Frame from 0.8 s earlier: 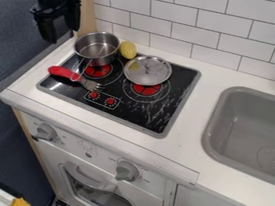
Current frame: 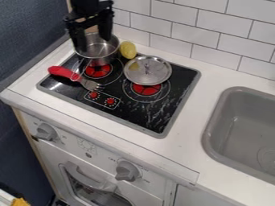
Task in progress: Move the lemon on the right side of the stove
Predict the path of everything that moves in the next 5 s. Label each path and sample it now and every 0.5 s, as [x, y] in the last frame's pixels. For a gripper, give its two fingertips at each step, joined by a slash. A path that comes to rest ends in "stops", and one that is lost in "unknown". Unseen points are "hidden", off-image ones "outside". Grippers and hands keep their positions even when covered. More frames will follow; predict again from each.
yellow lemon: [128, 50] [128, 50] [128, 50] [129, 51] [130, 51] [132, 52] [134, 42] [141, 37] [163, 73] [169, 104] [178, 118]
silver pot lid: [147, 70] [147, 70] [148, 70] [148, 70] [155, 66] [162, 63] stops
black robot gripper: [82, 51]/[107, 40] [105, 44]/[129, 35] [113, 52]/[136, 45] [122, 61]/[143, 54] [125, 63]/[143, 56] [126, 63]/[142, 58] [127, 53]/[145, 48] [134, 49]/[152, 43] [153, 83]/[174, 80] [156, 114]/[180, 115] [165, 127]/[190, 129]

